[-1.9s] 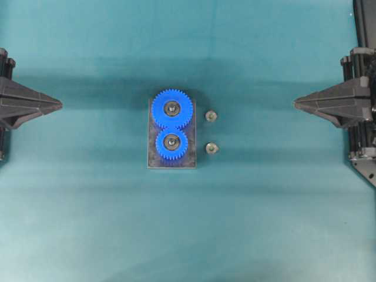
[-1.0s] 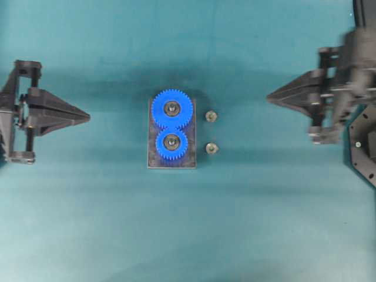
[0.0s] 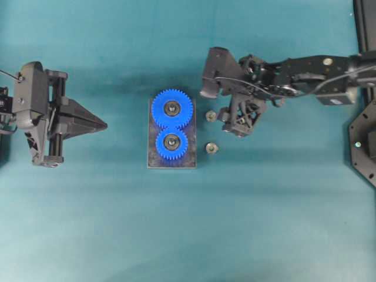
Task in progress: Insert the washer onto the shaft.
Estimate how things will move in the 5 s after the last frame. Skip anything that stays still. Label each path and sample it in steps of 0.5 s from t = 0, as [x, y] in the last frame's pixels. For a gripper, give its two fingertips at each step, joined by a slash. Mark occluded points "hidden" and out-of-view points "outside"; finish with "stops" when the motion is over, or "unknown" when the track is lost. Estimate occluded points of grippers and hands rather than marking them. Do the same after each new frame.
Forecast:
small metal washer: [211, 116] [211, 116] [211, 116] [211, 116] [211, 116] [211, 116] [206, 110] [196, 108] [185, 108] [173, 108] [171, 108]
robot's right gripper: [216, 121]/[223, 93] [208, 120]/[215, 94] [209, 127]/[215, 100] [207, 131]/[213, 105] [208, 130]/[214, 106] [210, 124]/[212, 113] [212, 120]/[214, 109] [182, 108]/[185, 96] [171, 112]/[174, 100] [168, 112]/[170, 100] [172, 113]/[174, 101]

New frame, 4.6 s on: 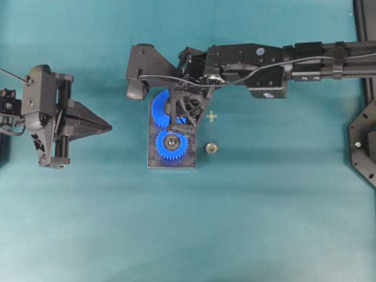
small metal washer: [211, 148] [211, 148] [211, 148] [211, 148] [211, 148] [211, 148] [211, 148] [211, 148] [208, 147] [192, 145] [172, 143]
robot's right gripper: [169, 113]/[171, 101] [172, 113]/[174, 101] [171, 121]/[177, 91] [185, 119]/[191, 90] [213, 152]/[215, 123] [209, 160]/[211, 133] [209, 163]/[211, 137] [210, 156]/[211, 145] [211, 155]/[211, 144] [183, 143]/[183, 131] [171, 148]/[171, 136]

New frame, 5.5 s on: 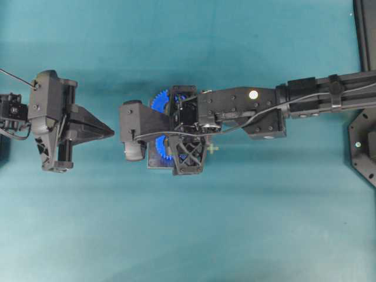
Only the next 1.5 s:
robot's right gripper: [170, 149]/[170, 137] [170, 149]/[169, 137] [173, 152]/[172, 134] [176, 153]/[175, 122]

